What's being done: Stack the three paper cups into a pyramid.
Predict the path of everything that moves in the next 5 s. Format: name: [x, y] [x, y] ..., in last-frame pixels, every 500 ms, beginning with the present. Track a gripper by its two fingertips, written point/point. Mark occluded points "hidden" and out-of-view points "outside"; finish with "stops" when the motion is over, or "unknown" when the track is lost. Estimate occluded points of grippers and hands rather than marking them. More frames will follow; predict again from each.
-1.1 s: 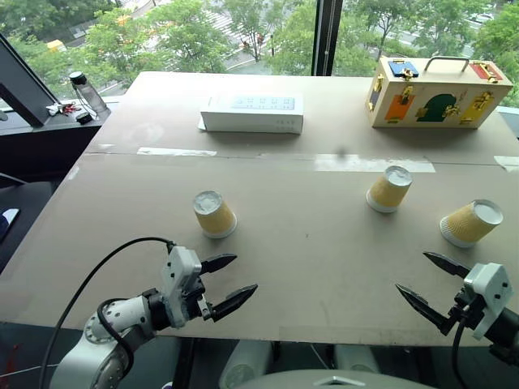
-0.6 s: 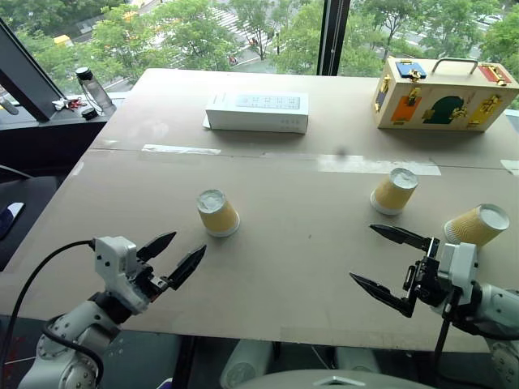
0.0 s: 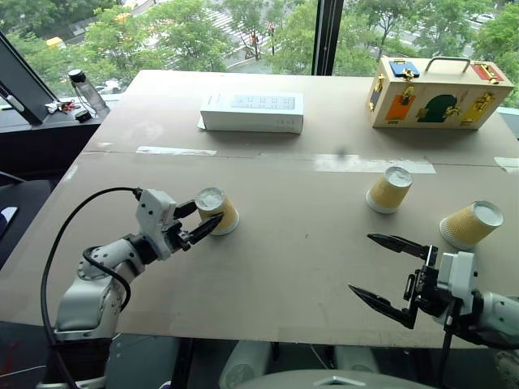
yellow paper cup: [217, 211] [258, 206] [296, 200] [289, 200] [286, 201] stops
yellow paper cup: [388, 190] [391, 191] [384, 189] [384, 189] [384, 189] [368, 192] [336, 202] [320, 211] stops
left gripper: [203, 202]/[224, 213] [246, 196]/[263, 205] [289, 187]/[302, 200] [271, 197]/[284, 221] [256, 212]/[266, 247] [239, 218]/[252, 255] [217, 223]/[231, 256] [207, 232]/[218, 267] [231, 231]/[235, 276] [251, 238]/[246, 290] [250, 246]/[243, 299]
right gripper: [367, 235]/[348, 284] [377, 233]/[352, 279] [391, 241]/[360, 281] [394, 214]/[363, 240] [396, 182]/[367, 191] [381, 171]/[356, 179] [346, 179]/[322, 198] [323, 186]/[302, 212] [397, 168]/[362, 192] [476, 186]/[440, 195] [491, 204]/[460, 207]

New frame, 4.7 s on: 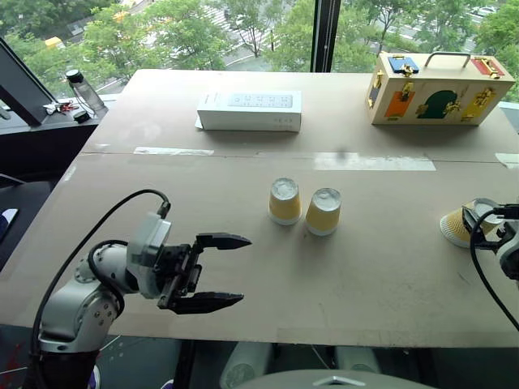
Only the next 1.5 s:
yellow paper cup: [470, 223] [465, 217] [329, 167] [309, 178]
left gripper: [252, 243]/[244, 297] [248, 247]/[242, 300] [182, 232]/[191, 266] [178, 232]/[190, 265]
right gripper: [495, 204]/[462, 207] [488, 203]/[458, 207] [347, 143]/[319, 167] [324, 152]/[298, 183]

